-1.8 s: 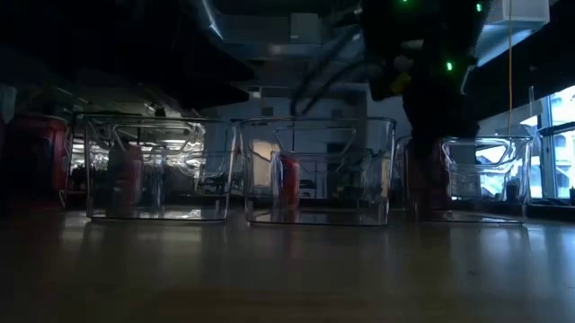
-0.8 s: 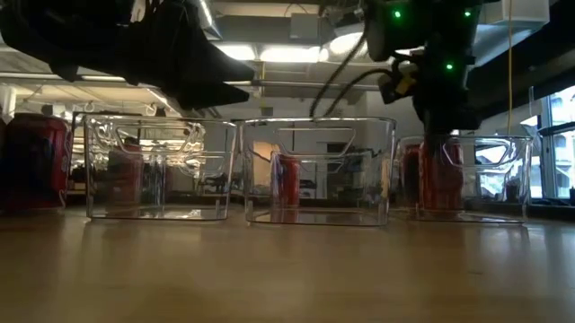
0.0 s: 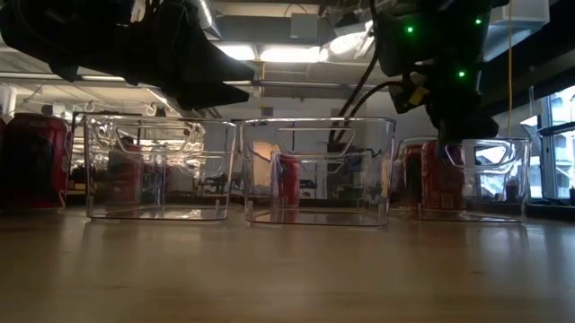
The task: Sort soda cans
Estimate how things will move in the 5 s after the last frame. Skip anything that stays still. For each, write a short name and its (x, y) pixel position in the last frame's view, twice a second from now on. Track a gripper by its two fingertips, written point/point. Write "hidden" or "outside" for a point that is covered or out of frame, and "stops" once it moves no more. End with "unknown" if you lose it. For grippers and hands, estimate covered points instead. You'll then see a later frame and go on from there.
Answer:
robot's left gripper: (248, 96)/(251, 74) (248, 96)/(251, 74) (247, 98)/(251, 76) (247, 98)/(251, 76) (248, 98)/(251, 76) (246, 105)/(250, 81) (222, 81)/(227, 55) (167, 59)/(177, 41) (106, 74)/(116, 68) (69, 96)/(68, 90) (50, 122)/(41, 114)
robot's right gripper: (446, 156)/(446, 156) (380, 135)/(380, 135) (388, 154)/(388, 154) (397, 160)/(397, 160) (400, 157)/(400, 157) (389, 108)/(389, 108) (402, 62)/(402, 62) (430, 118)/(430, 118) (435, 137)/(435, 137) (432, 134)/(432, 134) (430, 132)/(430, 132)

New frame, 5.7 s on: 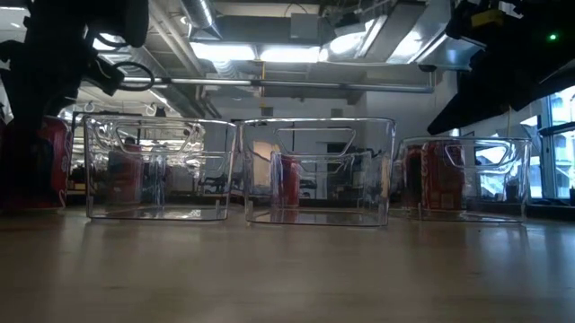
red Coca-Cola can: (34, 162) (38, 153) (70, 104) (137, 55) (184, 53) (219, 58) (207, 90) (195, 122) (186, 148) stops
robot's left gripper: (38, 140)/(27, 138) (40, 137)/(31, 134) (68, 86)/(66, 75) (132, 41)/(130, 14) (189, 47)/(174, 6) (208, 55)/(180, 8) (196, 105)/(163, 66) (187, 115)/(153, 94) (203, 116)/(165, 88) (188, 79)/(147, 39) outside
robot's right gripper: (430, 132)/(430, 132) (430, 132)/(430, 132) (430, 132)/(430, 132) (430, 133)/(430, 132) (429, 130)/(429, 130) (428, 106)/(428, 106) (454, 86)/(454, 86) (454, 98)/(454, 98) (453, 97)/(453, 97) (455, 99)/(455, 99) (449, 67)/(448, 68)

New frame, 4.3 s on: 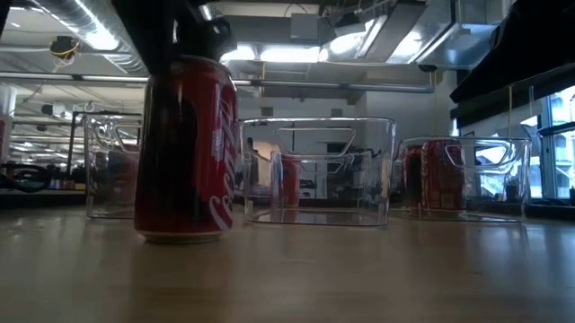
robot's left gripper: (197, 105)/(158, 74) (140, 36)/outside outside (72, 24)/outside (118, 33)/outside (115, 97)/(75, 46) (114, 92)/(68, 40) stops
robot's right gripper: (456, 99)/(455, 99) (466, 105)/(465, 105) outside/(417, 10) outside/(322, 39) outside/(248, 25) outside outside outside/(207, 29) (157, 52)/(193, 94) (152, 51)/(189, 89) (144, 33)/(180, 81)

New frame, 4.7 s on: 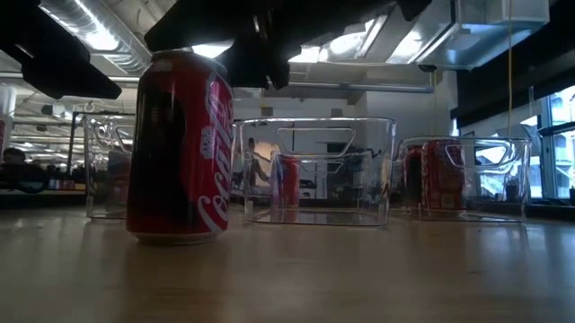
red Coca-Cola can: (180, 148) (179, 149) (178, 149) (194, 139) (272, 86) (350, 33) (376, 61) (389, 109) (395, 144) (399, 157) (405, 174)
robot's right gripper: (149, 43)/(186, 81) (147, 67)/(184, 103) (143, 101)/(182, 127) (144, 95)/(177, 120) outside/(223, 24) outside (379, 33)/(396, 36) (373, 99)/(392, 99) (370, 120)/(390, 118) (376, 133)/(397, 131) (375, 154)/(395, 149)

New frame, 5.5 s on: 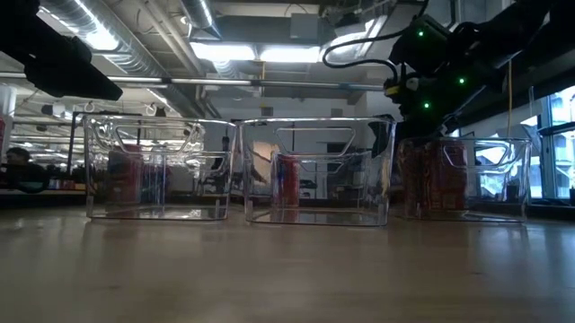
robot's left gripper: (116, 92)/(66, 51) (116, 93)/(67, 51) (114, 97)/(76, 46) (181, 69)/(176, 30) (121, 29)/outside outside outside outside outside outside outside
robot's right gripper: (372, 156)/(399, 150) (360, 135)/(386, 127) (342, 97)/(361, 99) (336, 71)/(346, 95) (333, 112)/(338, 121) (330, 102)/(332, 114) (329, 94)/(329, 110) (336, 55)/(322, 96) (332, 21)/(313, 83) stops

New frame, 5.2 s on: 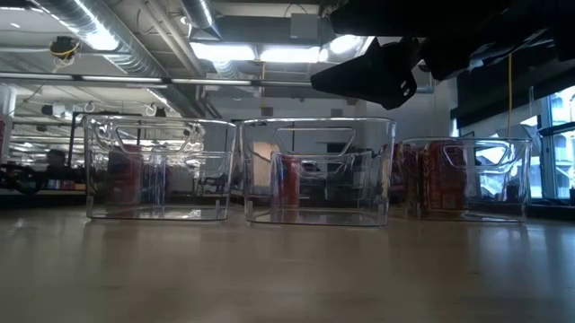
red Coca-Cola can: hidden hidden hidden hidden hidden (69, 149) (85, 148) stops
robot's left gripper: outside outside outside outside (36, 120)/outside (107, 132)/(80, 113) (118, 131)/(86, 107) (88, 47)/(32, 2) (48, 48)/outside (58, 89)/(33, 47) (64, 77)/(37, 35)
robot's right gripper: (333, 24)/(314, 83) (333, 24)/(314, 83) (334, 28)/(314, 85) (339, 36)/(316, 91) (346, 65)/(322, 108) (347, 68)/(323, 109) (345, 73)/(322, 109) outside/(310, 71) outside/(258, 14) outside/(224, 17) (86, 1)/(139, 58)

